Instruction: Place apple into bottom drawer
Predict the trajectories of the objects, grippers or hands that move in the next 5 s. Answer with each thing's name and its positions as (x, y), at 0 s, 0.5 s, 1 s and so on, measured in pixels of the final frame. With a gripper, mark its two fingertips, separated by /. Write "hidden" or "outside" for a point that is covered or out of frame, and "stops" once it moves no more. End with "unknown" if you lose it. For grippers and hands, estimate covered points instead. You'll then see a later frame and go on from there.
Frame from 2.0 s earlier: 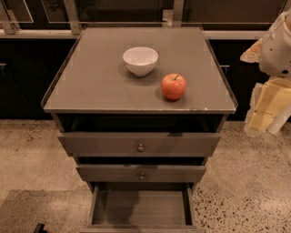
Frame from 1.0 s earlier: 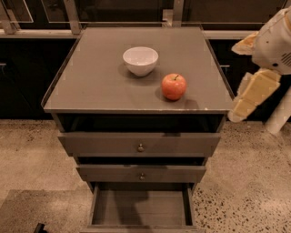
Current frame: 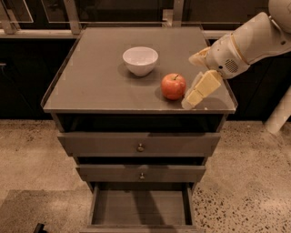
red apple: (174, 87) (174, 87) (174, 87) (174, 87) (174, 87) (172, 88) (172, 88) (170, 89) (171, 94) (177, 117) (176, 127)
robot gripper: (186, 106)/(190, 60) (181, 103)/(186, 59) (174, 103)/(180, 63) (168, 104)/(174, 68) (165, 104)/(170, 74) (164, 100)/(169, 78) (165, 98)/(170, 79) (162, 99)/(167, 79) (162, 106)/(167, 82) (166, 129)/(171, 105) (165, 139)/(171, 114)

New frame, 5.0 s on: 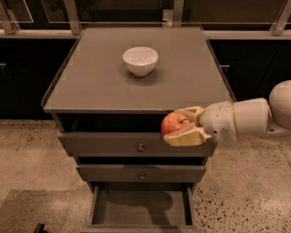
red apple: (176, 127) (179, 158) (178, 174) (176, 178) (171, 183) (167, 188) (164, 193) (163, 195) (163, 198) (161, 197) (161, 196)
robot gripper: (165, 139)/(171, 114) (168, 169)/(174, 147) (167, 182)/(174, 163) (165, 185)/(172, 167) (161, 190)/(168, 174) (157, 195)/(164, 180) (155, 198)/(162, 185) (155, 199)/(162, 188) (155, 201)/(161, 192) (154, 200)/(160, 191) (153, 199)/(160, 191)

